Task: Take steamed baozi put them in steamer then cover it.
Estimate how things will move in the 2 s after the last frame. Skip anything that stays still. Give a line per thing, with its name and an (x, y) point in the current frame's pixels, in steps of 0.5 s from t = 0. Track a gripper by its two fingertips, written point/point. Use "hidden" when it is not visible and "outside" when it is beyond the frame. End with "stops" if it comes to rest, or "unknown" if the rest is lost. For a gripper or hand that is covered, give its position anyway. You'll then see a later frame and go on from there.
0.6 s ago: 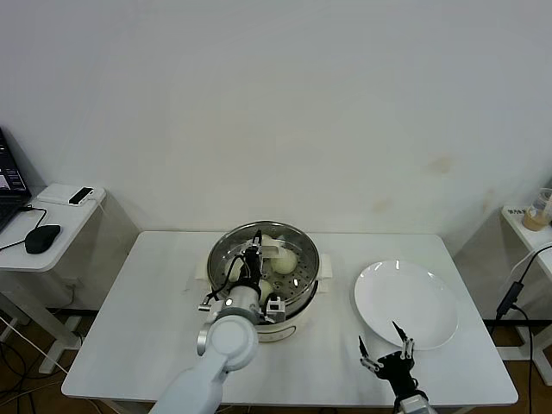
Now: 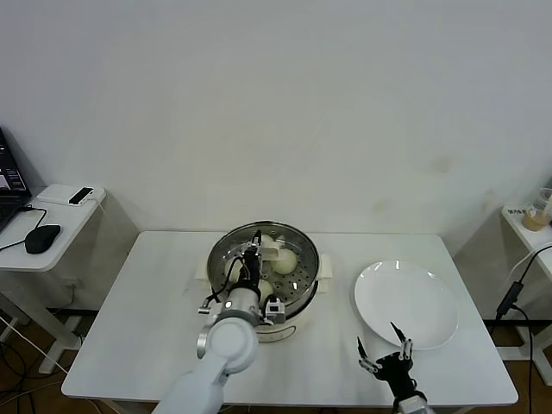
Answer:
robot's left gripper: (259, 232)/(260, 236) (253, 225)/(257, 245) (247, 233)/(257, 258) (190, 264)/(225, 283) (126, 302)/(169, 303)

